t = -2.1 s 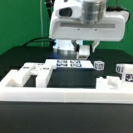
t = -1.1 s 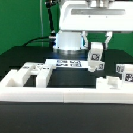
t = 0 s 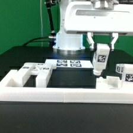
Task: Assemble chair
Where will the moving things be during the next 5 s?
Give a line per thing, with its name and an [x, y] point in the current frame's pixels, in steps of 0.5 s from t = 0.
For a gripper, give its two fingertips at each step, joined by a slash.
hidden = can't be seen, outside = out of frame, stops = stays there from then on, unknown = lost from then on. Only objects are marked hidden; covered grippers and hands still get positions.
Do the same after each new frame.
white chair leg: [101, 59] [108, 59] [106, 64] [106, 69] [106, 71] [106, 72] [106, 73] [105, 73] stops
gripper: [96, 50]/[107, 51] [103, 49]/[114, 50] [101, 55]/[112, 56] [102, 61]/[112, 61] [102, 63]/[113, 63] [102, 64]/[112, 65] [102, 65]/[113, 66] [95, 65]/[118, 67] [93, 58]/[117, 60] [96, 56]/[119, 57] [99, 58]/[122, 57]

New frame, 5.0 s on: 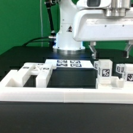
gripper: [99, 58]/[122, 57] [93, 61]/[117, 60] [91, 65]/[115, 64] [98, 65]/[109, 65] [98, 65]/[109, 65] [102, 64]/[113, 66] [104, 64]/[112, 66] [104, 64]/[112, 67] [100, 63]/[120, 67] [97, 64]/[121, 67] [95, 65]/[120, 66]

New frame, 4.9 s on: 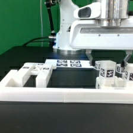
gripper: [95, 65]/[120, 66] [96, 66]/[119, 65] [102, 66]/[112, 65] [102, 66]/[112, 66] [101, 66]/[112, 67] [104, 65]/[112, 67] [105, 65]/[113, 67] [99, 64]/[118, 68] [96, 65]/[120, 67] [94, 66]/[118, 66] [97, 67]/[113, 66]

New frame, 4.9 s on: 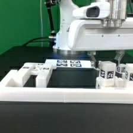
gripper: [94, 67]/[116, 66] [100, 66]/[111, 66] [101, 66]/[113, 67] [104, 66]/[113, 68] [107, 66]/[114, 68] [105, 65]/[117, 69] [101, 65]/[122, 69] [96, 66]/[120, 68] [95, 67]/[119, 67] [98, 68]/[116, 67] [102, 67]/[112, 67]

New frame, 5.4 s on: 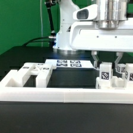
gripper: [101, 67]/[112, 68] [104, 67]/[112, 69] [105, 67]/[111, 69] [100, 66]/[119, 69] [97, 67]/[121, 68] [96, 67]/[121, 68] [98, 68]/[117, 67] [102, 67]/[113, 68] [102, 67]/[112, 68] [103, 67]/[112, 68] [104, 67]/[110, 68]

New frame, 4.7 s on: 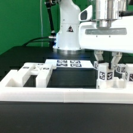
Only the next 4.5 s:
white chair leg: [106, 76] [106, 76] [106, 76] [106, 76] [106, 76] [105, 76] [104, 76] [103, 75] stops
gripper: [103, 67]/[111, 68] [102, 66]/[111, 68] [96, 66]/[119, 68] [92, 67]/[117, 67] [93, 67]/[117, 67] [99, 67]/[111, 67] [99, 67]/[111, 67] [97, 66]/[109, 67] [93, 60]/[118, 62] [94, 58]/[118, 59]

